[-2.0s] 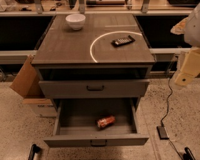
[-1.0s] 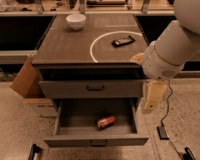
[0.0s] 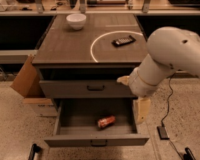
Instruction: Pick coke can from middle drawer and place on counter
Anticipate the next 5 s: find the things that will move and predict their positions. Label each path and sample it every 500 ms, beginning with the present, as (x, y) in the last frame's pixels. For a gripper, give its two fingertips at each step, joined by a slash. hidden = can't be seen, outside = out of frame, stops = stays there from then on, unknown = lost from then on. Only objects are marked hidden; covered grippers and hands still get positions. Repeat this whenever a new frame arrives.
robot gripper with yellow fingers: (117, 81)/(139, 123) (113, 90)/(135, 129) (109, 96)/(132, 131) (104, 100)/(129, 131) (101, 102)/(125, 130) (101, 103)/(125, 130) (102, 104)/(124, 130) (100, 105)/(122, 129) (98, 107)/(122, 128) stops

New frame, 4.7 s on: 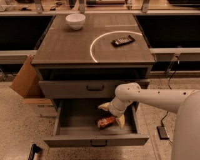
red coke can: (106, 122) (106, 122) (106, 122) (106, 122) (106, 122) (106, 122) (105, 122) (106, 123) (109, 124) (111, 124) (113, 121)
robot gripper with yellow fingers: (98, 108)/(122, 128) (97, 109)/(122, 128) (97, 109)/(121, 128) (98, 109)/(120, 128) (98, 110)/(120, 129) (100, 115)/(113, 127) (101, 117)/(111, 126) (103, 118)/(111, 126) (106, 119)/(115, 127) (108, 119)/(117, 128) (110, 115)/(119, 124)

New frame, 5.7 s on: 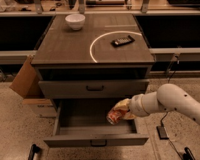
red coke can: (117, 114) (119, 112) (120, 106) (120, 94) (122, 79) (121, 73) (120, 59) (114, 52) (108, 45) (99, 38) (94, 36)
robot gripper with yellow fingers: (114, 109)/(123, 118) (116, 107)/(125, 117) (117, 101)/(126, 111) (117, 90)/(127, 100) (119, 74)/(129, 85) (118, 67)/(128, 78) (115, 52)/(127, 64) (110, 44)/(121, 57) (104, 36)/(115, 50) (95, 30)/(105, 44) (91, 28)/(100, 43)

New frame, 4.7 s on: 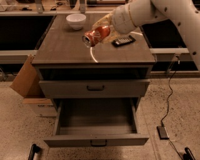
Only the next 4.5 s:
red coke can: (96, 36) (94, 36) (91, 37) (89, 37) (90, 37) (91, 37) (93, 38) (94, 37) (95, 36) (93, 39)
robot gripper with yellow fingers: (92, 28)/(102, 42) (90, 28)/(100, 43) (88, 29)/(97, 43) (87, 29)/(95, 44) (88, 30)/(95, 44) (89, 30)/(95, 43) (91, 31)/(97, 44) (91, 30)/(97, 43) (92, 29)/(98, 42) (92, 22)/(102, 49)

